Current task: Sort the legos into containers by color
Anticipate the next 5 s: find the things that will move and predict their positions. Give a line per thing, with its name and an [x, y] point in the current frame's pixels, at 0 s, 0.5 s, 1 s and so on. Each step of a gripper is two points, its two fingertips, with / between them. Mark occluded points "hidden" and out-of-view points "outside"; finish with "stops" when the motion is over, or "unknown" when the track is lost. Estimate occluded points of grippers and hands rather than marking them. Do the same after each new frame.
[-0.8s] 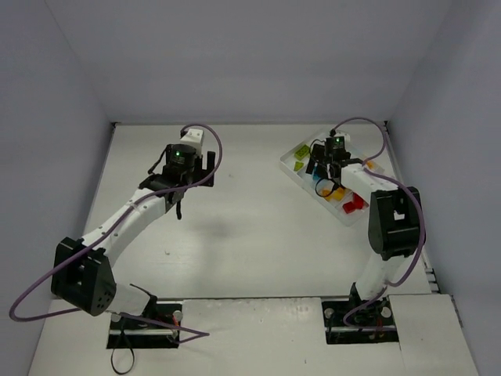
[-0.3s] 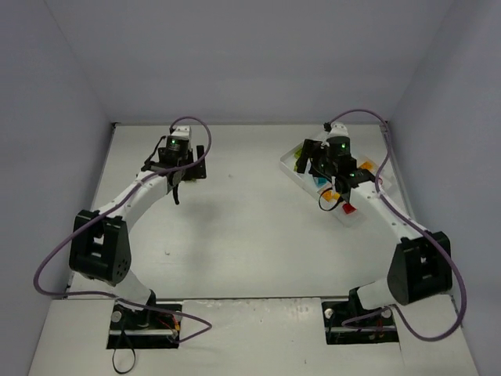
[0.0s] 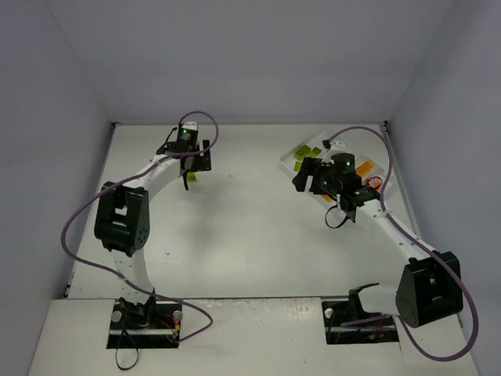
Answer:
lime green lego brick: [190, 177] [190, 177] [190, 177] [194, 177] [200, 177] hidden [259, 184] [262, 186] hidden [300, 159] [298, 160]
robot's left gripper: [186, 168]/[207, 166] [179, 171]/[200, 172] [183, 175]/[202, 176] [190, 177]/[199, 177] [209, 166]/[217, 169] [249, 171]/[254, 181] [260, 179]/[264, 190] [264, 180]/[268, 191] [263, 177]/[268, 191] [218, 169]/[237, 180] [174, 181]/[199, 183]
robot's right gripper: [293, 181]/[312, 182] [290, 188]/[307, 188] [289, 188]/[306, 188] [289, 188]/[306, 188] [287, 189]/[303, 188] [275, 179]/[288, 177] [262, 179]/[272, 175] [253, 184]/[262, 182] [253, 183]/[257, 182] [295, 151]/[300, 152] [290, 152]/[304, 156]

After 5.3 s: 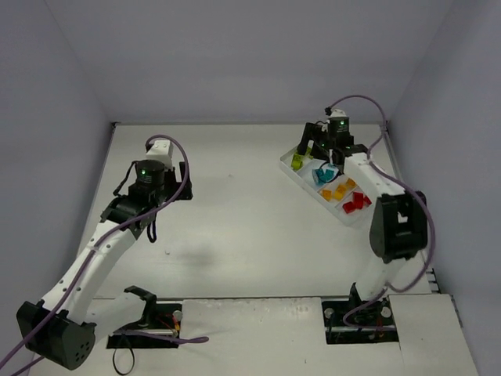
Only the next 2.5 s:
robot's left gripper: [165, 184]/[190, 184] [151, 187]/[176, 185] [143, 198]/[169, 195] [144, 201]/[170, 199] [145, 203]/[170, 201] unknown
robot's right gripper: [297, 148]/[317, 152] [337, 161]/[365, 165] [345, 191]/[374, 195] [344, 196]/[372, 200] [344, 197]/[372, 200] unknown

